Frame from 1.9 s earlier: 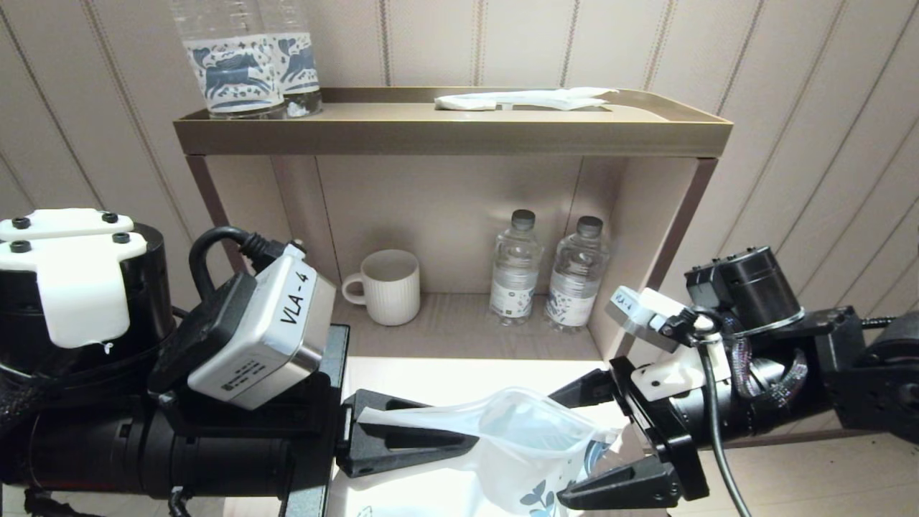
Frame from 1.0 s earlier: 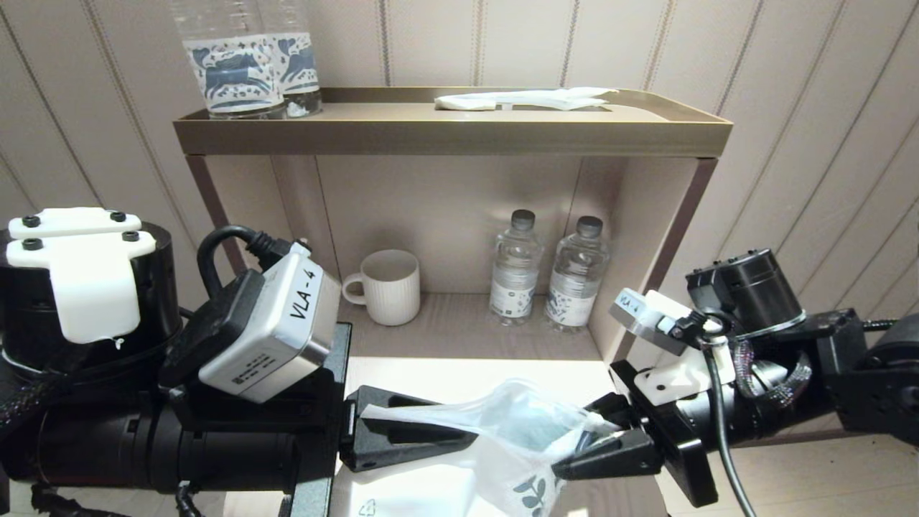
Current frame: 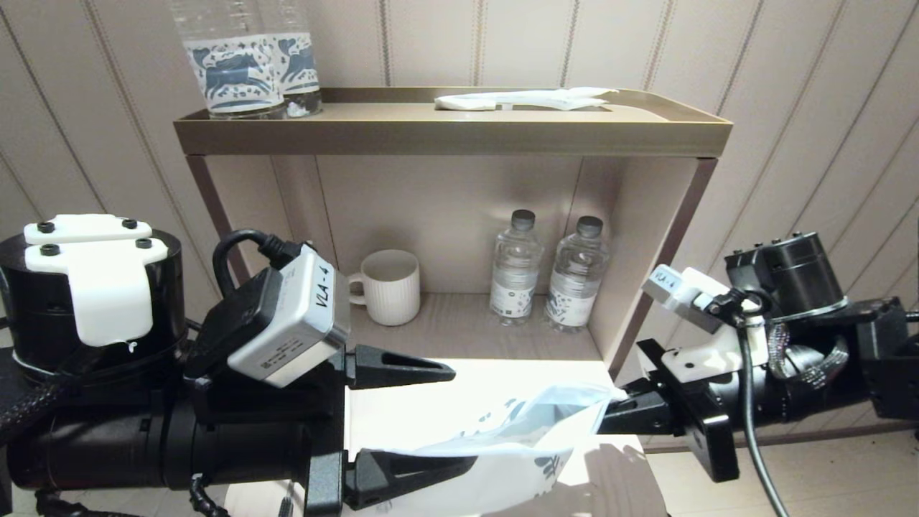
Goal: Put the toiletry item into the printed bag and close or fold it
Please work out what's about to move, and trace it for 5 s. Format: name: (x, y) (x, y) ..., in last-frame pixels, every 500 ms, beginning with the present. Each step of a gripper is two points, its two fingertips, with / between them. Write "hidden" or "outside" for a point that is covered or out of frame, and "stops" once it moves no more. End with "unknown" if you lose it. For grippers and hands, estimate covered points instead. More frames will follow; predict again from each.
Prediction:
white bag with leaf print: (485, 449) (491, 359) (504, 333) (507, 326) (507, 327) (507, 327) (507, 326) (510, 325) (513, 340) (502, 388) (483, 424)
gray toothbrush: (303, 445) (303, 445) (303, 445) (303, 445) (303, 445) (303, 445) (302, 446) (304, 436) (323, 356) (358, 224) (467, 230)
white toothbrush: (347, 435) (347, 435) (347, 435) (347, 435) (348, 435) (351, 433) (358, 431) (366, 429) stops
robot's left gripper: (459, 386)/(483, 472) (367, 396)/(398, 513) (286, 392)/(348, 459) (245, 435)/(324, 464) (263, 435)/(342, 453) (275, 428)/(353, 445) (289, 432)/(332, 440) (312, 433)/(314, 434) (333, 354)/(335, 354) (373, 190)/(375, 190) (498, 227)/(501, 228)
robot's right gripper: (569, 428)/(568, 424) (591, 390)/(590, 386) (602, 372)/(601, 369) (606, 368)/(605, 365) (606, 369)/(605, 366) (605, 371)/(604, 368) (605, 370)/(604, 367) (606, 369)/(605, 366) (604, 368)/(604, 365) (585, 399)/(585, 396) (566, 426)/(566, 423)

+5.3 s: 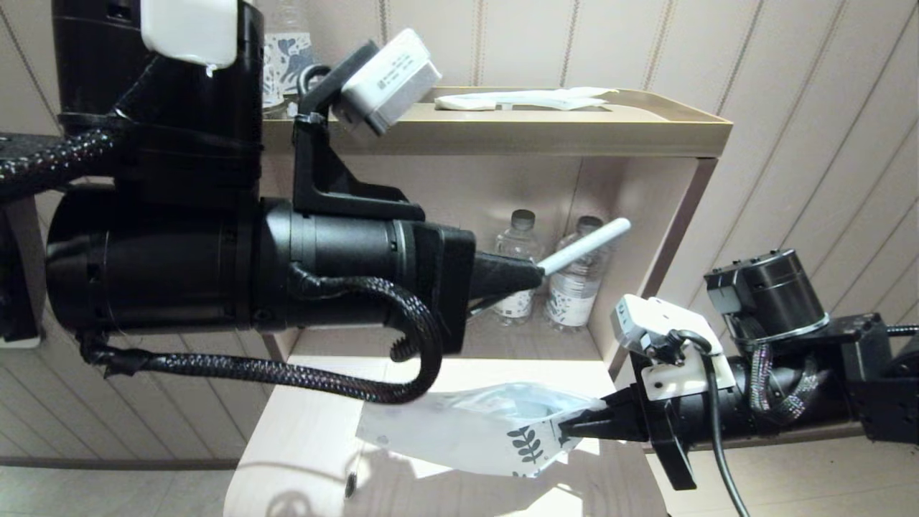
gray toothbrush: (511, 286) (628, 379) (662, 385) (596, 334) (557, 297) (564, 299) (574, 318) (576, 327) (559, 348) (538, 371) (523, 390)
robot's left gripper: (546, 283)/(549, 284) (661, 389)/(665, 392) (686, 396)/(690, 399) (579, 322)/(581, 324) (578, 301)/(580, 303) (585, 289)/(587, 290) (597, 320)/(599, 321) (601, 338)/(603, 339) (585, 345)/(587, 346) (556, 375)/(558, 377) (544, 389)/(547, 391)

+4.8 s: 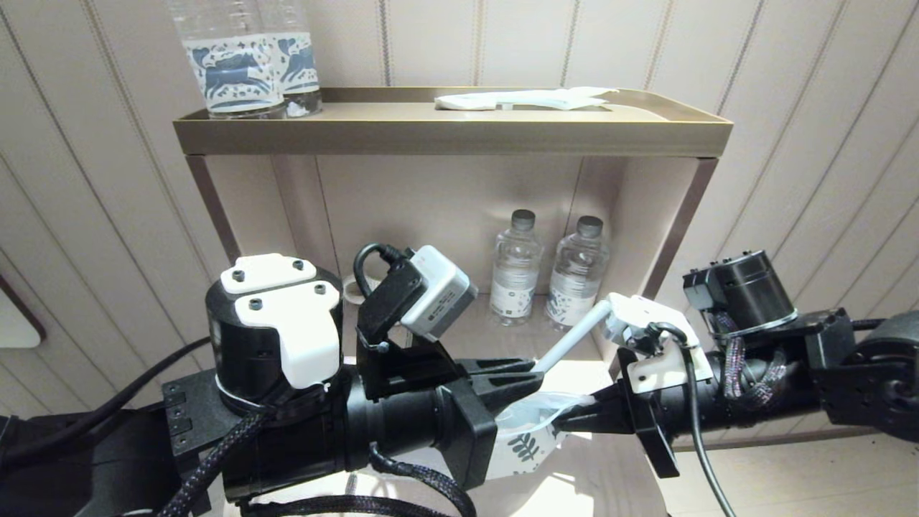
white bag with leaf print: (472, 434) (474, 432) (475, 431) (478, 431) (478, 434) (478, 435) (475, 427) (484, 404) (496, 377) (505, 361) (511, 352)
gray toothbrush: (527, 379) (516, 403) (505, 393) (494, 399) (478, 400) (488, 427) (485, 419) (501, 397) (520, 373) (528, 358) (534, 350)
robot's left gripper: (547, 384)/(549, 386) (536, 408)/(538, 411) (528, 396)/(530, 399) (514, 399)/(516, 402) (499, 395)/(501, 398) (486, 373)/(517, 419) (471, 345)/(528, 424) (379, 311)/(445, 365) (312, 380)/(347, 401) (328, 413)/(329, 414) (375, 419)/(379, 420)
robot's right gripper: (553, 425)/(554, 422) (553, 425)/(554, 421) (553, 425)/(554, 422) (553, 425)/(554, 421) (553, 425)/(553, 422) (553, 425)/(553, 421) (552, 423)/(552, 420) (559, 406)/(559, 402) (575, 379)/(575, 376) (585, 365)/(586, 362) (591, 361)/(591, 359)

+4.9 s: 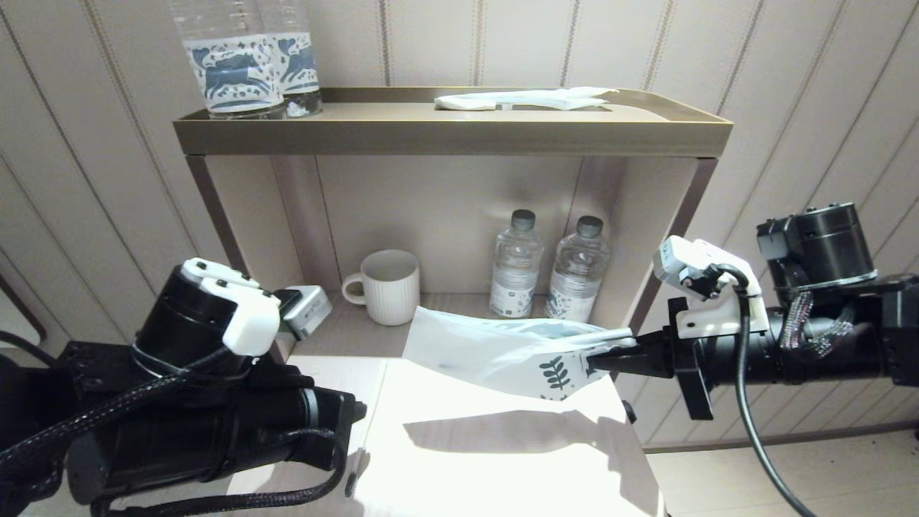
white bag with leaf print: (511, 352) (511, 352) (511, 353) (511, 353) (512, 352) (514, 350) (513, 363) (513, 398) (507, 416) stops
gray toothbrush: (534, 350) (534, 350) (535, 352) (536, 352) (538, 351) (541, 349) (536, 363) (524, 397) (510, 413) (510, 408) (511, 404)
white toothbrush: (366, 429) (366, 429) (366, 429) (366, 429) (371, 429) (371, 431) (373, 411) (363, 391) (368, 378) (416, 363) (465, 347)
robot's left gripper: (366, 417)/(368, 418) (370, 422)/(411, 428) (356, 414)/(415, 418) (352, 414)/(416, 417) (370, 422)/(395, 424) (380, 422)/(382, 422) (394, 395)/(395, 395) (377, 369)/(379, 369) (369, 361)/(371, 361) (374, 356)/(376, 356) (443, 318)/(445, 318)
robot's right gripper: (591, 362)/(591, 359) (592, 361)/(593, 358) (592, 363)/(593, 360) (592, 362)/(593, 360) (595, 359)/(596, 356) (597, 358)/(598, 355) (591, 369)/(592, 366) (594, 405)/(595, 402) (572, 439)/(573, 436) (585, 410)/(586, 407) (594, 402)/(594, 398)

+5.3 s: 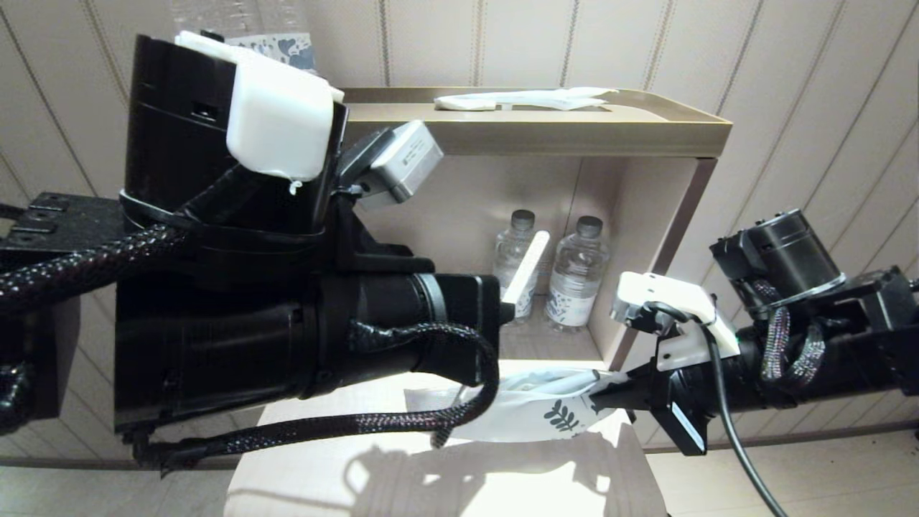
white bag with leaf print: (507, 406) (504, 414) (500, 414) (499, 415) (498, 417) (496, 418) (494, 419) (491, 419) (488, 425) (485, 431) (482, 434)
white toothbrush: (491, 339) (555, 361) (603, 438) (595, 392) (587, 346) (583, 313) (587, 306) (591, 298) (579, 312) (567, 328) (561, 355)
robot's left gripper: (513, 317)/(516, 318) (583, 359)/(586, 361) (633, 446)/(635, 450) (580, 345)/(582, 347) (588, 297)/(591, 298) (600, 321)/(602, 322) (599, 320)/(601, 322) (601, 293)/(604, 294) (595, 315)/(598, 316) (584, 340)/(586, 342) (582, 349)/(584, 351)
robot's right gripper: (593, 401)/(594, 398) (588, 410)/(589, 407) (586, 412)/(587, 409) (584, 415)/(584, 412) (580, 416)/(580, 412) (579, 415)/(580, 412) (577, 415)/(577, 412) (576, 418)/(576, 415) (576, 422)/(577, 419) (567, 426)/(568, 423) (569, 429)/(570, 426)

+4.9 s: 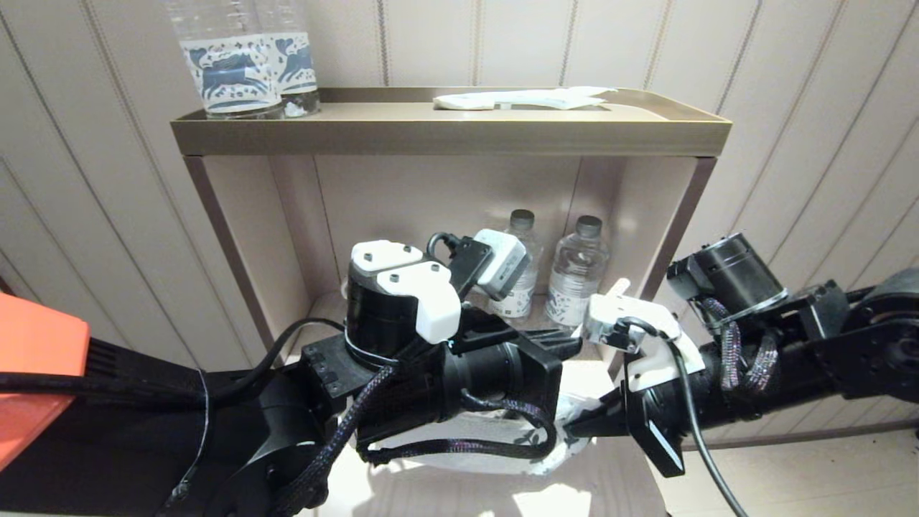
white toothbrush: (564, 352) (543, 376) (505, 383) (491, 395) stops
robot's left gripper: (583, 348)/(585, 349) (561, 370)/(563, 371) (518, 383)/(520, 384) (504, 397)/(506, 398) (513, 418)/(515, 420) (513, 447)/(515, 450) (510, 419)/(512, 421) (512, 404)/(514, 406) stops

